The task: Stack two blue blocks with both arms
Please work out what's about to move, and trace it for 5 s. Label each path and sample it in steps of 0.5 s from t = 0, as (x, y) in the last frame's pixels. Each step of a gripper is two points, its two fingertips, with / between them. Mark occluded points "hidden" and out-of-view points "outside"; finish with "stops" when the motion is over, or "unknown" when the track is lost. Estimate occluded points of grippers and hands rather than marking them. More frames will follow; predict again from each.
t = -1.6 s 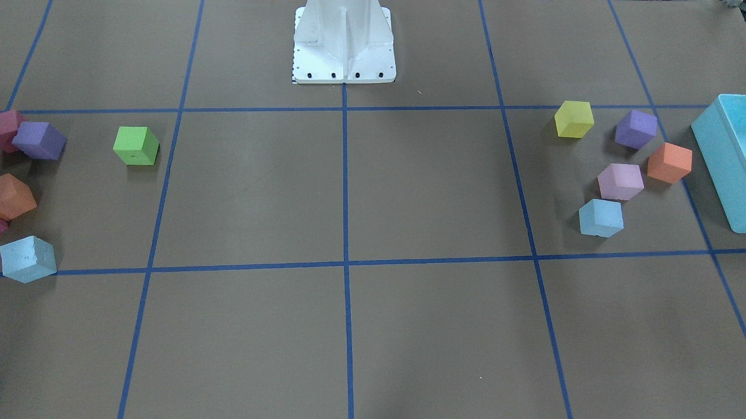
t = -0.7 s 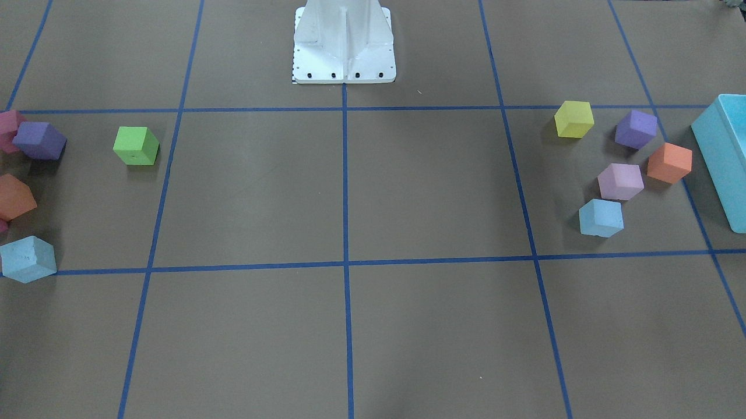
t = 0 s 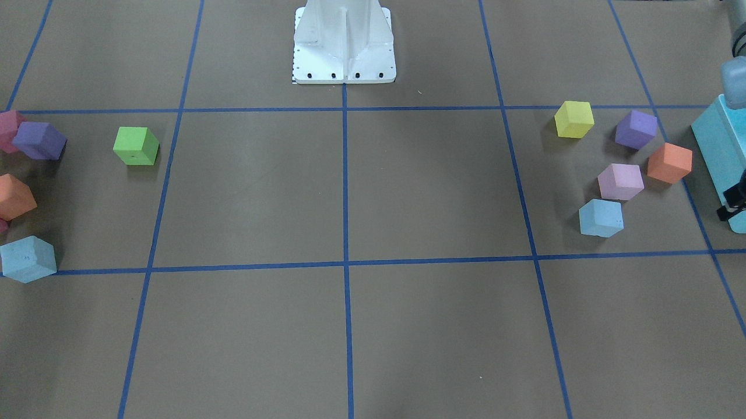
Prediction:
light blue block: (28, 258) (28, 258) (28, 258) (28, 258) (28, 258) (28, 258) (34, 258) (51, 257) (69, 255) (107, 244) (156, 226)
robot's left gripper: outside/(723, 216) (696, 227)/(649, 222) (672, 221)/(627, 214) (642, 218)/(599, 213) (639, 219)/(598, 215) (640, 220)/(599, 216) (640, 221)/(599, 217) (641, 222)/(599, 218) (639, 223)/(597, 220) (630, 224)/(589, 221) (617, 220)/(578, 217)
robot's right gripper: outside (50, 267)/outside (34, 257)/outside (25, 255)/outside (45, 258)/outside (47, 253)/outside (49, 253)/(2, 271) (51, 257)/(22, 268) (79, 256)/(51, 267) (132, 236)/(103, 244) (176, 222)/(148, 229)

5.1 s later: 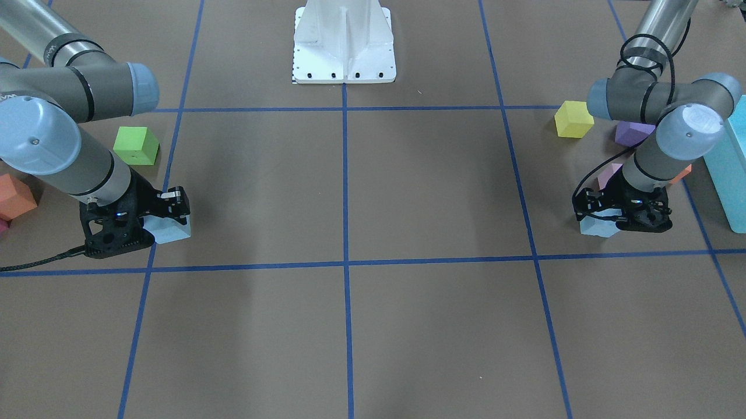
light blue block: (168, 222) (217, 211) (267, 200) (313, 192) (343, 193) stops
light blue block: (601, 218) (575, 212) (549, 206) (523, 200) (498, 193) (468, 190) (439, 186) (408, 183) (376, 182) (355, 182) (351, 182)
robot's left gripper: (615, 220)/(577, 217) (598, 222)/(573, 219) (566, 212)/(538, 210) (532, 199)/(503, 200) (514, 192)/(485, 193) (508, 190)/(479, 191) (465, 184)/(437, 186) (408, 180)/(380, 184) (380, 183)/(353, 187) (368, 182)/(341, 185) (365, 182)/(339, 184)
robot's right gripper: (183, 220)/(155, 227) (215, 214)/(188, 219) (276, 198)/(250, 202) (326, 194)/(301, 196) (357, 197)/(333, 198) (364, 196)/(333, 198) (281, 217)/(237, 226) (116, 241)/(65, 257) (11, 244)/outside outside outside

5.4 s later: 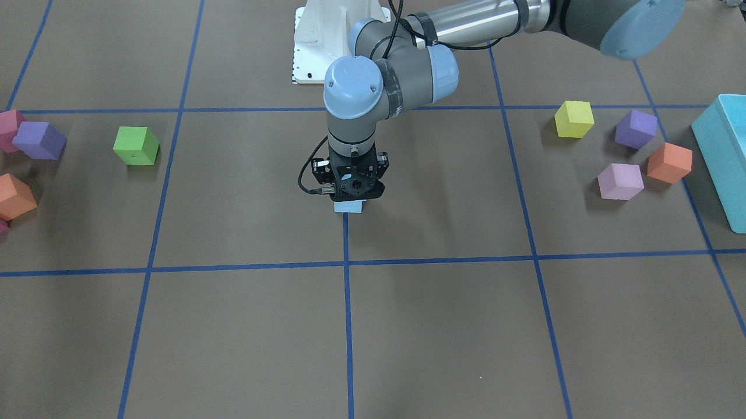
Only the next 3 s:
robot's left gripper: (362, 184)/(336, 186) (366, 184)/(330, 186) (471, 217)/(421, 215) (671, 219)/(616, 212) outside/(730, 205) outside outside

